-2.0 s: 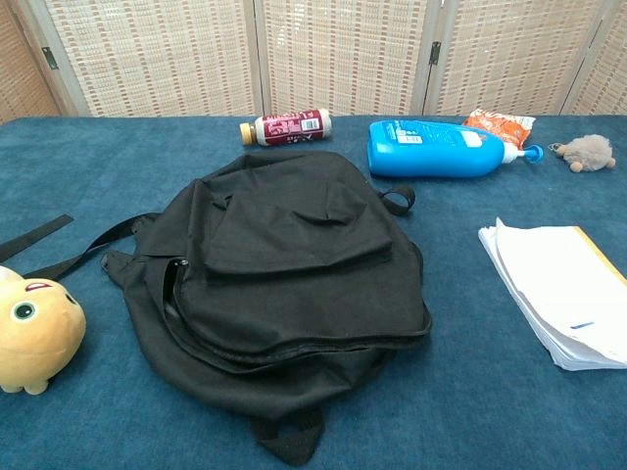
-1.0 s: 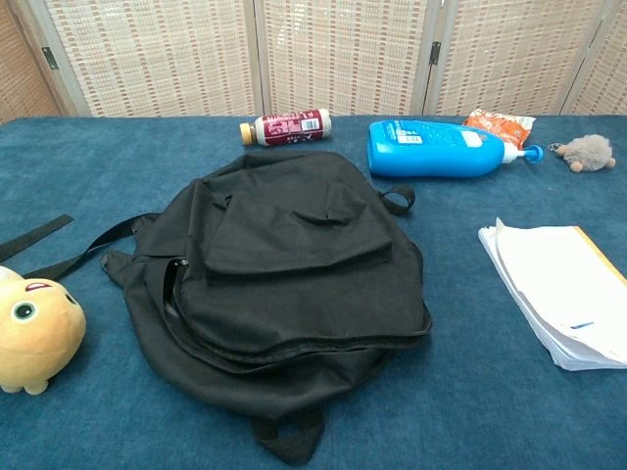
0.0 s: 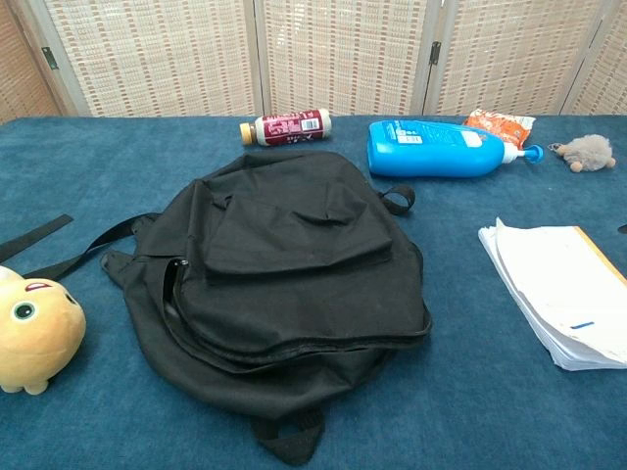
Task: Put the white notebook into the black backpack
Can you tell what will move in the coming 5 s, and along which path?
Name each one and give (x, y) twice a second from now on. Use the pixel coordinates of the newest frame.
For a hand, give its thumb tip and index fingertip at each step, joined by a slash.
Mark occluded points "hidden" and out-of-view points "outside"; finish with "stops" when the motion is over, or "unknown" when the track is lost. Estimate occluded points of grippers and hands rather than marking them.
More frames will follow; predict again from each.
white notebook: (568, 292) (548, 283) (517, 275) (507, 273) (506, 273) (506, 273) (506, 273) (499, 268) (481, 252) (463, 245) (458, 243)
right robot hand: (625, 318)/(618, 230) (625, 322)/(573, 233) (585, 328)/(517, 236) (587, 311)/(523, 221) (581, 301)/(524, 229) (573, 318)/(516, 248) (564, 318)/(507, 252) (552, 309)/(496, 245) (531, 282)/(478, 225) (505, 276)/(448, 220) (495, 275)/(450, 236)

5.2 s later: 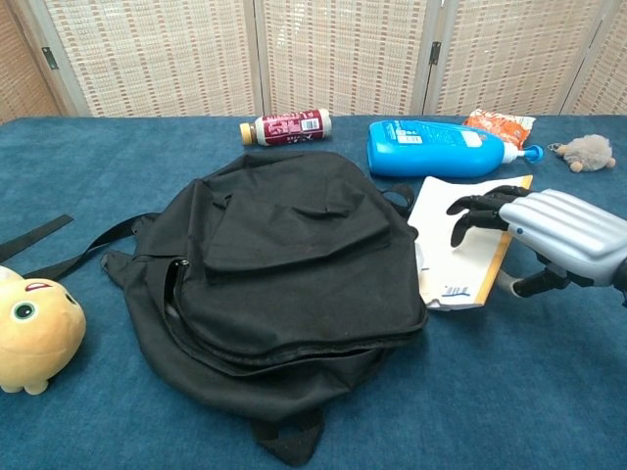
white notebook: (458, 242) (465, 247) (484, 231) (515, 162) (527, 100) (531, 77) (534, 85) (536, 90) (534, 67) (505, 72) (381, 135)
black backpack: (273, 284) (273, 284) (273, 284) (273, 284) (273, 284) (273, 284) (273, 284) (273, 284) (272, 282) (271, 277) (271, 270)
left robot hand: outside outside outside (18, 213)/(80, 108) (101, 276)/(183, 185) (177, 336)/(261, 258) (224, 359)/(288, 295) (255, 324)/(275, 295) (260, 274)/(262, 259) (242, 217)/(239, 191) (234, 191)/(229, 165)
right robot hand: (493, 274)/(455, 244) (506, 278)/(482, 263) (529, 238)/(510, 227) (562, 125)/(551, 114) (585, 47)/(571, 35) (594, 19)/(579, 8) (592, 30)/(580, 15) (594, 37)/(582, 20) (615, 7)/(596, 4) (605, 4)/(589, 0) (465, 71)/(454, 46)

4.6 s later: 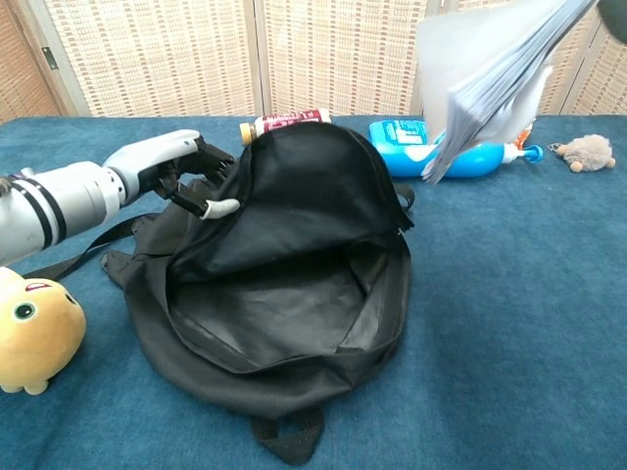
white notebook: (498, 75) (352, 150) (232, 220) (236, 270) (286, 314) (307, 304) (275, 295) (247, 290) (259, 279) (272, 266) (287, 263)
black backpack: (271, 275) (271, 269) (271, 264) (271, 262) (271, 261) (271, 260) (271, 258) stops
left robot hand: (237, 205)/(233, 176) (234, 188)/(228, 163) (231, 173)/(224, 151) (227, 169)/(220, 150) (222, 169)/(217, 151) (219, 168)/(214, 150) (218, 165)/(213, 146) (218, 163)/(214, 144) stops
right robot hand: (602, 5)/(586, 0) (431, 88)/(420, 57) (288, 163)/(280, 113) (285, 211)/(272, 174) (340, 258)/(327, 240) (366, 275)/(353, 268) (327, 275)/(315, 268) (294, 281)/(281, 272) (307, 275)/(295, 270) (319, 263)/(309, 259) (336, 269)/(289, 222)

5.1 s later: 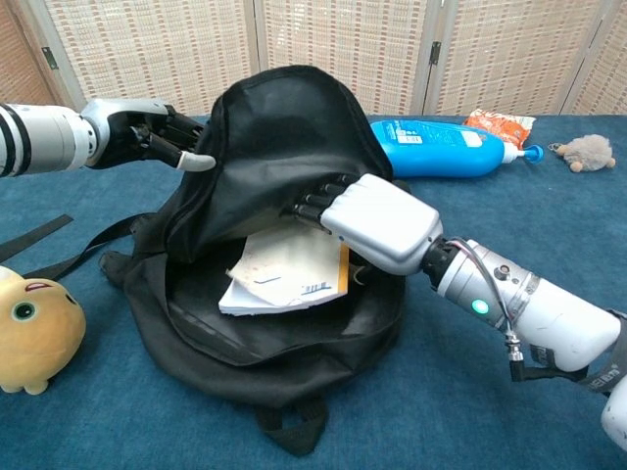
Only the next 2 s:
black backpack: (271, 255) (271, 256) (271, 270) (271, 277) (271, 277)
left robot hand: (214, 163)/(210, 143) (213, 169)/(207, 150) (199, 190)/(218, 155) (152, 181)/(179, 140) outside
right robot hand: (341, 270)/(284, 212) (359, 278)/(284, 193) (476, 244)/(395, 139) (552, 221)/(478, 108) outside

